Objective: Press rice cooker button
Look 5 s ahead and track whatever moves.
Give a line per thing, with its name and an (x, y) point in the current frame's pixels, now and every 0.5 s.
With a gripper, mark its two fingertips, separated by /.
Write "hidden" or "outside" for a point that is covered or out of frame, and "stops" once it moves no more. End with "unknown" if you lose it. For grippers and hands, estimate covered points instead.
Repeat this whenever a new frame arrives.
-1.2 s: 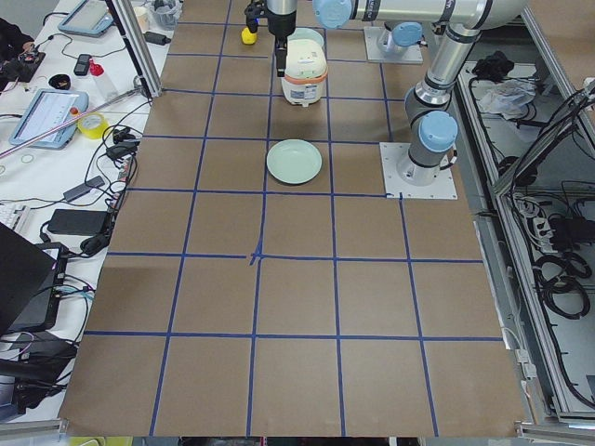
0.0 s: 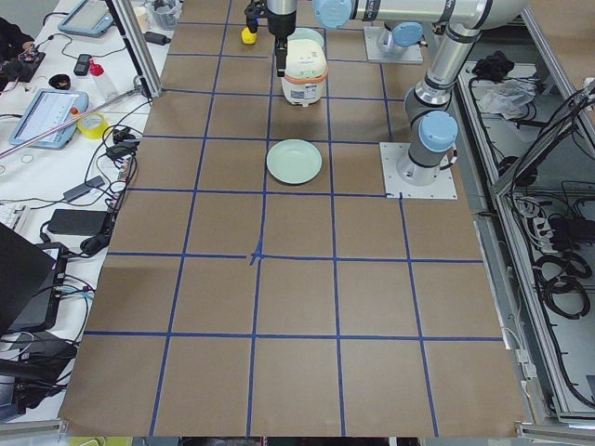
right gripper: outside outside outside outside outside (301, 31)/(301, 30) (301, 36)/(301, 35) (302, 41)/(302, 40) (302, 43)/(302, 42) (300, 39)/(300, 38) (297, 33)/(297, 33)

